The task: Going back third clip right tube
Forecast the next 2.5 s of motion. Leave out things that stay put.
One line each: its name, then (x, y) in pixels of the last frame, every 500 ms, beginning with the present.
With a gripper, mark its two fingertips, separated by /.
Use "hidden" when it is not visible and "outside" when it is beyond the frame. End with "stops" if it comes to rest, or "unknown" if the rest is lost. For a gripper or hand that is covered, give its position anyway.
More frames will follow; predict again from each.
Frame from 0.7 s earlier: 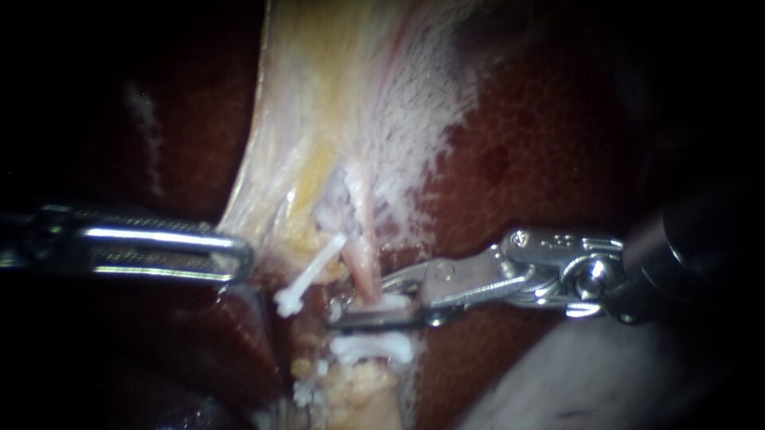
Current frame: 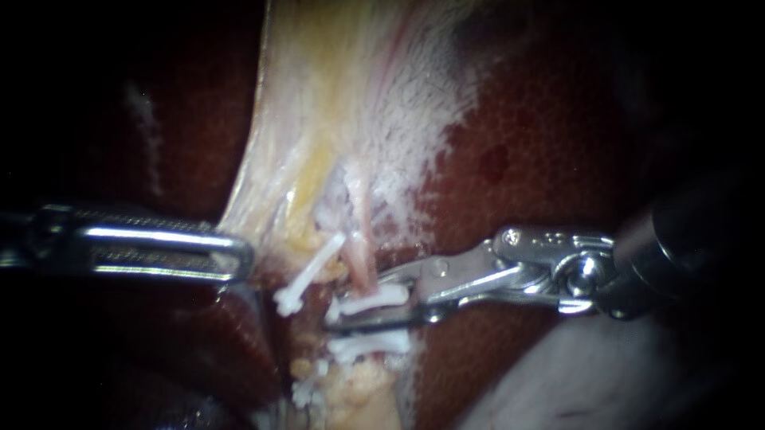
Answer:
white surgical clip: (310, 274) (307, 271) (304, 267) (310, 258) (331, 257) (345, 259)
left gripper: (246, 248)/(253, 263) (242, 244)/(249, 258) (237, 237)/(244, 252) (246, 227)/(254, 241) (270, 231)/(277, 245) (281, 241)/(288, 257)
right gripper: (337, 291)/(326, 330) (404, 251)/(400, 314) (463, 213)/(463, 298) (476, 199)/(476, 288) stops

